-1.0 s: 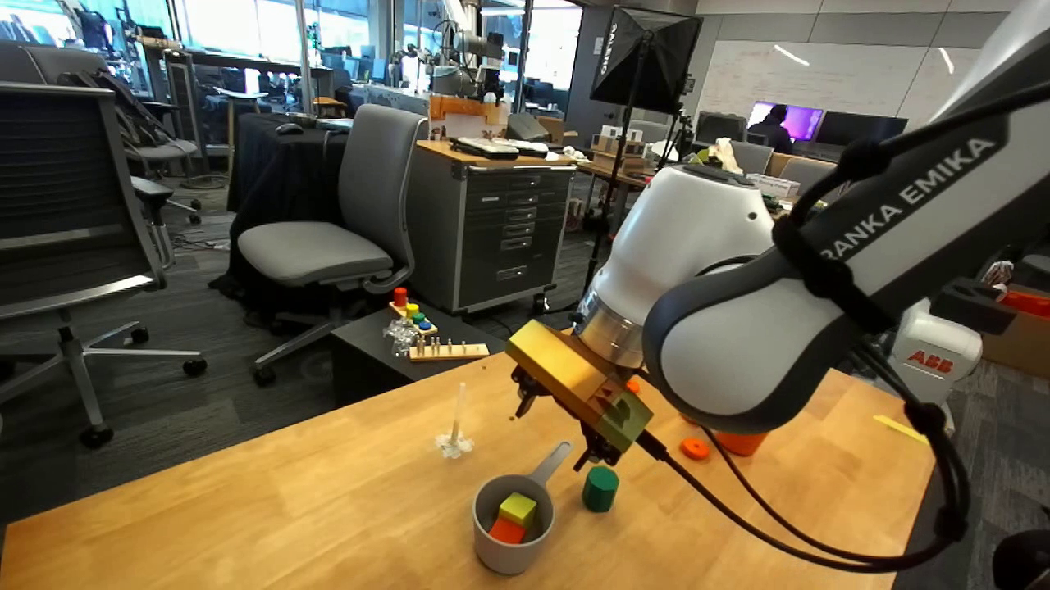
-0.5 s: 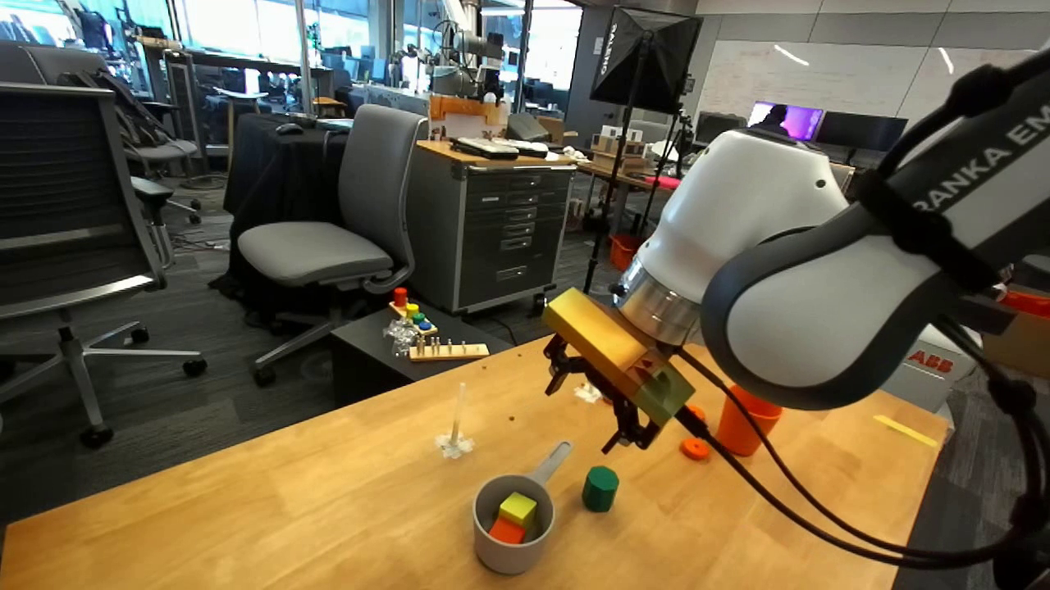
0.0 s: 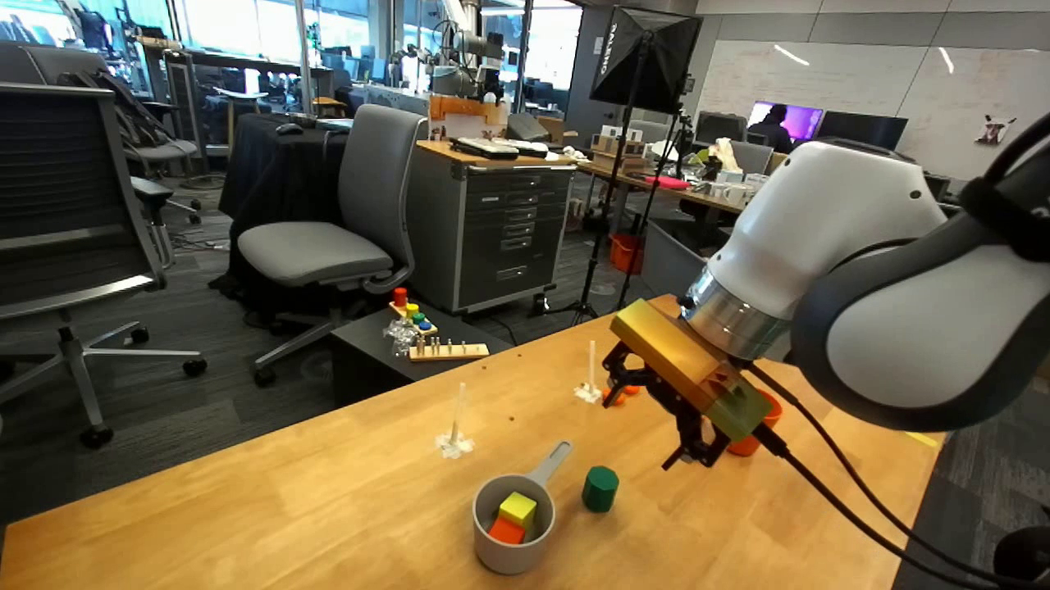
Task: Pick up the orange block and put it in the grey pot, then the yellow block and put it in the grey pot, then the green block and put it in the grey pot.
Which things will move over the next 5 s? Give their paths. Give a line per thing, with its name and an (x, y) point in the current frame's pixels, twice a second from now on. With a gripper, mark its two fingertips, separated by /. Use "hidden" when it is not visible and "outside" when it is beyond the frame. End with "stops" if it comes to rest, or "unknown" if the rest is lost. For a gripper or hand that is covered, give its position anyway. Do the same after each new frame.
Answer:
green cylindrical block: (600, 488) (600, 488) (600, 488) (600, 488) (600, 488) (600, 488) (600, 490) (598, 492) (589, 487) (569, 473) (551, 466)
gripper: (663, 464)/(607, 408) (695, 486)/(638, 427) (693, 493)/(638, 433) (677, 497)/(625, 442) (645, 509)/(595, 455) (630, 514)/(581, 461) (613, 516)/(588, 488) (610, 516)/(587, 490) (596, 506)/(572, 479) (567, 487)/(541, 458) (560, 489)/(534, 460)

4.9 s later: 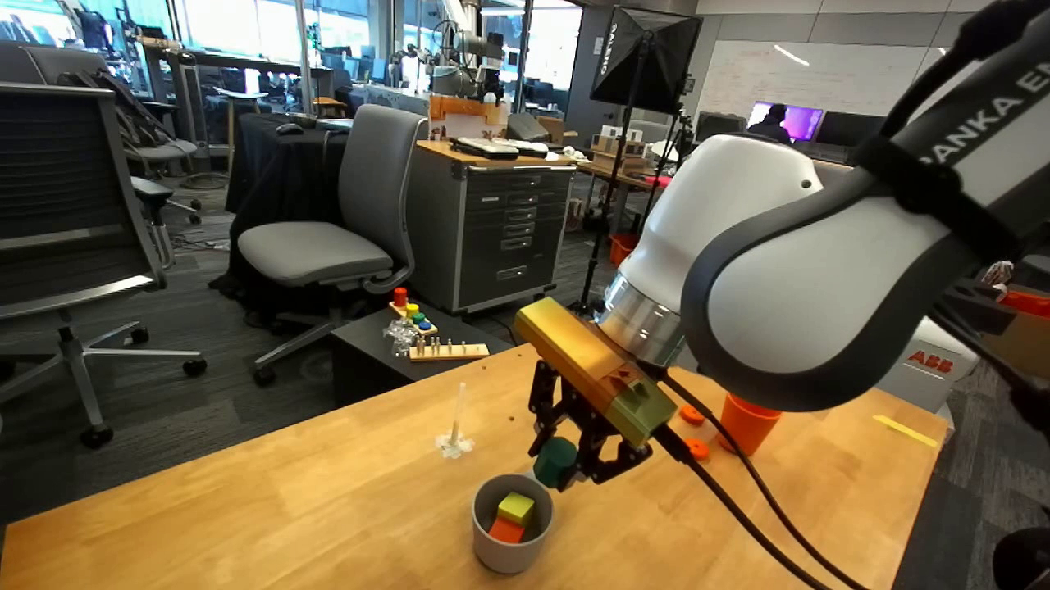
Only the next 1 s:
green cylindrical block: (555, 462) (542, 477) (529, 492)
gripper: (561, 486)/(536, 457) (552, 505)/(525, 475) (541, 508)/(513, 479)

